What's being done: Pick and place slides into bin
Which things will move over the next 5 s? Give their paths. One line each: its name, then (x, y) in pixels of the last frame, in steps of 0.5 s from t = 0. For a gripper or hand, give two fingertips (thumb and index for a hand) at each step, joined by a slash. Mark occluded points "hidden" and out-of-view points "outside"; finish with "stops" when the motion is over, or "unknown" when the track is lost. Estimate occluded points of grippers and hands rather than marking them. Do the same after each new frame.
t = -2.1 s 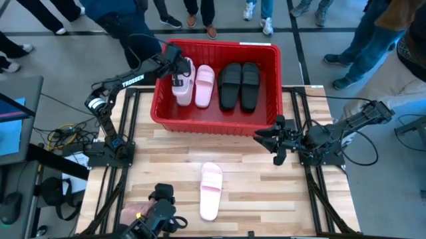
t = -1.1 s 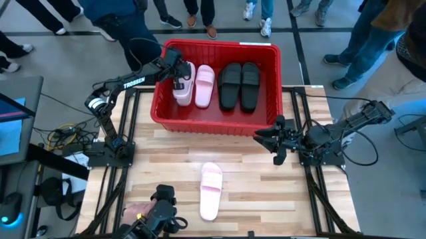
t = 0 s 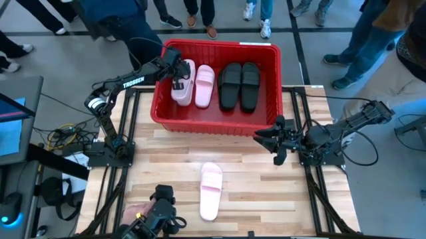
hand on the left: (154, 214)/(156, 199) (153, 216)/(156, 200) (153, 216)/(156, 201) (153, 216)/(156, 201) (155, 214)/(158, 199) (157, 213)/(160, 197) (158, 211)/(161, 195) (158, 211)/(160, 195) (159, 212)/(161, 196) (159, 213)/(161, 197) (154, 223)/(157, 208)
robot's right gripper: (253, 137)/(254, 132) (249, 141)/(249, 136) (249, 143)/(249, 138) (249, 143)/(249, 137) (249, 143)/(249, 137) (249, 143)/(249, 137) (250, 146)/(250, 141) stops

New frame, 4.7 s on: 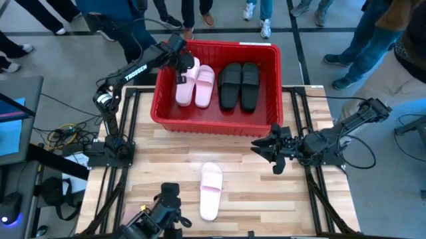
hand on the left: (158, 214)/(160, 199) (152, 229)/(155, 214) outside outside outside outside outside outside outside outside outside
robot's left gripper: (187, 66)/(188, 68) (187, 68)/(187, 71) (175, 71)/(175, 73) (160, 80)/(160, 82) (152, 95)/(152, 95) (152, 111)/(152, 112) (162, 132)/(162, 132) (162, 138)/(162, 138) (162, 139)/(162, 139) (161, 138)/(161, 138) (153, 136)/(153, 136)
robot's right gripper: (251, 148)/(250, 143) (251, 148)/(250, 143) (251, 148)/(250, 142) (250, 145)/(250, 140) (249, 140)/(249, 135) (248, 137)/(248, 132) (230, 152)/(230, 146) (216, 179)/(217, 173) (216, 191)/(217, 186) (214, 197)/(216, 187) (209, 195)/(211, 186)

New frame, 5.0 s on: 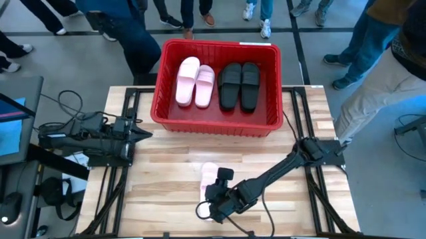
pink slide sandal: (210, 191) (210, 191) (210, 191) (210, 191) (210, 191) (210, 191) (210, 191) (210, 192) (210, 192) (210, 188) (211, 178)
robot's right gripper: (209, 195)/(211, 186) (209, 189)/(210, 180) (210, 190)/(211, 182) (209, 187)/(210, 179) (209, 186)/(210, 178) (209, 182)/(209, 180) (209, 181)/(209, 181) (209, 182)/(209, 182) (209, 181)/(209, 181) (210, 175)/(210, 175) (211, 165)/(211, 165)

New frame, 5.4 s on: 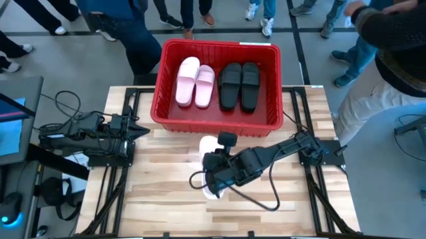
pink slide sandal: (212, 167) (211, 151) (210, 135) (211, 119) (211, 102) (211, 87) (209, 81) stops
hand on the right: outside outside outside outside outside outside (218, 230)/(223, 222) (219, 226)/(224, 218) (220, 220)/(225, 212) (222, 214)/(226, 205) (220, 212)/(225, 204)
robot's left gripper: (151, 131)/(151, 132) (151, 130)/(151, 130) (151, 128)/(151, 128) (151, 127)/(151, 127) (151, 126)/(151, 126) (151, 125)/(151, 125) (150, 122)/(150, 122) stops
robot's right gripper: (211, 153)/(211, 153) (210, 138)/(210, 138) (209, 122)/(209, 122) (210, 103)/(210, 103) (210, 86)/(210, 86) (208, 72)/(208, 72) (206, 64)/(206, 64) (205, 68)/(205, 68) (209, 62)/(209, 62) (208, 65)/(208, 65) (208, 70)/(208, 70)

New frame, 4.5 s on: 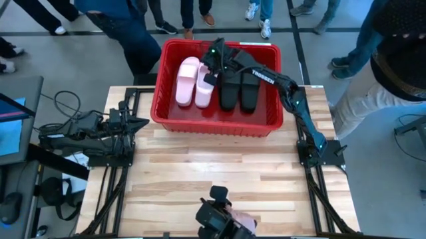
hand on the right: (222, 214)/(226, 205) (220, 212)/(225, 204) (219, 211)/(223, 203) (217, 210)/(222, 202) (217, 210)/(222, 202) (216, 210)/(221, 202) (215, 212)/(220, 204) (214, 214)/(219, 206) (213, 214)/(219, 204) (212, 216)/(218, 207) outside
robot's right gripper: (208, 65)/(208, 65) (208, 70)/(208, 70) (207, 70)/(207, 70) (205, 70)/(206, 69) (204, 72)/(204, 70) (204, 74)/(205, 70) (203, 76)/(204, 72) (202, 78)/(202, 74) (201, 80)/(202, 73) (200, 78)/(201, 69) (200, 82)/(201, 73)

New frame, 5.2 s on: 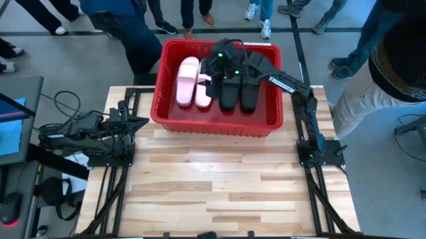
robot's left gripper: (150, 120)/(150, 121) (147, 116)/(147, 116) (153, 116)/(153, 116) (153, 116)/(153, 116) (152, 113)/(152, 113) (153, 117)/(153, 117) (155, 119)/(155, 119) (156, 127)/(156, 127) (158, 127)/(158, 127) (158, 134)/(158, 134) (157, 139)/(157, 139)
robot's right gripper: (198, 83)/(199, 74) (207, 91)/(208, 81) (214, 95)/(213, 86) (229, 100)/(229, 92) (247, 109)/(247, 102) (253, 129)/(253, 123) (264, 124)/(265, 118) (265, 135)/(265, 128) (269, 128)/(270, 122) (269, 129)/(270, 123) (272, 132)/(273, 127)

